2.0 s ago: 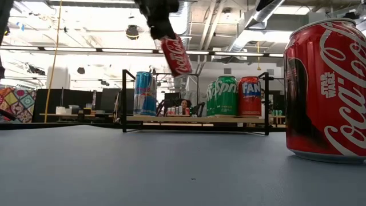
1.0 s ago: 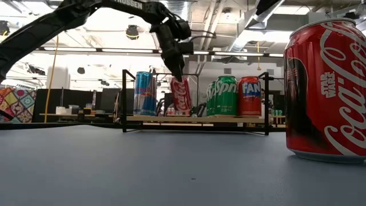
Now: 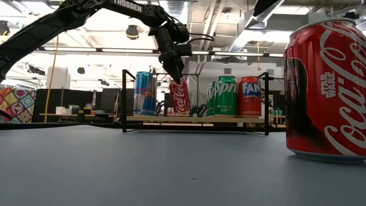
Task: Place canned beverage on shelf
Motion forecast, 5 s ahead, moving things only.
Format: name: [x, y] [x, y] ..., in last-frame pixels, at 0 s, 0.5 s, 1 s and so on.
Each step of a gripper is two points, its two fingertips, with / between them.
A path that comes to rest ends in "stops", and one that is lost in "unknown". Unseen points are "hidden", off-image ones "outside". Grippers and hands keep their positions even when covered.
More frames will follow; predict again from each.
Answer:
left gripper: [180, 85]/[176, 82] [178, 88]/[175, 85] [180, 89]/[176, 86] [183, 88]/[181, 86] [186, 83]/[184, 81] [192, 56]/[188, 53] outside outside outside outside [356, 20]/[313, 44]
right gripper: [253, 16]/[256, 14] [253, 16]/[256, 14] [253, 16]/[256, 14] [253, 16]/[256, 14] [253, 16]/[256, 14] [253, 16]/[256, 14] [257, 18]/[260, 16] [262, 21]/[265, 20] [268, 24]/[271, 23] outside outside

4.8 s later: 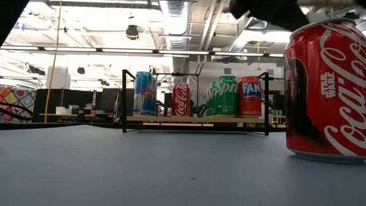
red Coca-Cola can: [329, 92] [332, 91] [317, 86] [296, 73] [254, 29] [203, 35] [187, 66] [205, 61] [208, 39] [189, 69] [183, 83]
left gripper: [352, 6]/[312, 32] [361, 42]/[315, 62] [349, 47]/[302, 62] [327, 43]/[283, 53] [270, 7]/[240, 10] [214, 18]/[198, 18] [196, 53]/[184, 52] [211, 46]/[198, 47] [214, 20]/[198, 25] [196, 56]/[185, 56] [190, 72]/[181, 70]

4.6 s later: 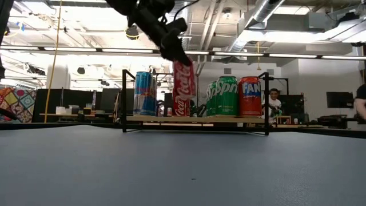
red Coca-Cola can: [184, 78] [182, 84] [180, 90] [179, 96] [180, 96] [182, 97] [184, 97] [184, 97] [184, 97] [183, 97] [179, 97]
left gripper: [192, 66]/[182, 65] [190, 74]/[181, 72] [188, 81]/[180, 78] [187, 86]/[179, 83] [188, 85]/[181, 82] [189, 84]/[183, 81] [191, 80]/[185, 78] [195, 74]/[189, 74] [199, 74]/[194, 72] [194, 81]/[189, 79] [191, 80]/[187, 78]

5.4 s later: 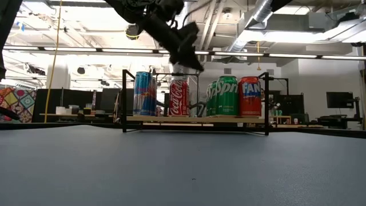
left gripper: [204, 71]/[198, 69] [213, 29]/[208, 31] [202, 16]/[197, 17] [186, 10]/[182, 10] [170, 3]/[166, 2] [160, 7]/[157, 5] [160, 8]/[156, 7] stops
right gripper: [271, 11]/[274, 10] [284, 14]/[287, 13] [258, 23]/[261, 24] [222, 35]/[226, 36] [186, 46]/[190, 49] [177, 68]/[179, 69] [175, 73]/[177, 74] [176, 75]/[179, 76] [180, 78]/[182, 80] [180, 84]/[182, 85] [186, 72]/[188, 73]

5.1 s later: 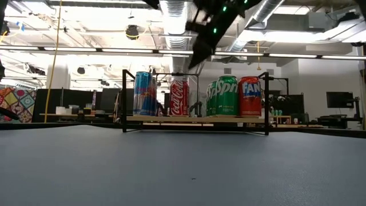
red Coca-Cola can: hidden hidden hidden hidden hidden hidden hidden hidden [347, 77] [286, 86] [231, 95]
left gripper: [158, 9]/[155, 8] [176, 10]/[174, 14] [194, 12]/[192, 20] [205, 6]/[202, 19] [211, 1]/[207, 9] [209, 0]/[205, 2] [205, 0]/[201, 0] [209, 0]/[205, 0] [209, 0]/[204, 7] [204, 7]/[199, 18] [200, 15]/[195, 28]
right gripper: [188, 68]/[190, 69] outside outside outside outside outside outside outside [343, 40]/[365, 39] [285, 59]/[300, 60] [233, 76]/[241, 79]

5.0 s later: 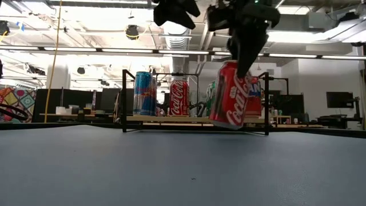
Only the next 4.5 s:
red Coca-Cola can: [231, 95] [221, 105] [222, 104] [222, 104] [222, 104] [222, 104] [222, 104] [223, 104] [208, 66] [189, 57]
left gripper: [200, 15]/[195, 28] [182, 19]/[178, 30] [177, 11]/[173, 24] [210, 11]/[205, 25] [232, 17]/[221, 34] [239, 45]/[222, 56] [238, 67]/[218, 71] [237, 81]/[216, 82] [216, 47]/[200, 50] [193, 42]/[182, 43]
right gripper: [233, 76]/[241, 79] [222, 85]/[230, 89] [207, 39]/[210, 41] outside outside outside outside outside outside outside

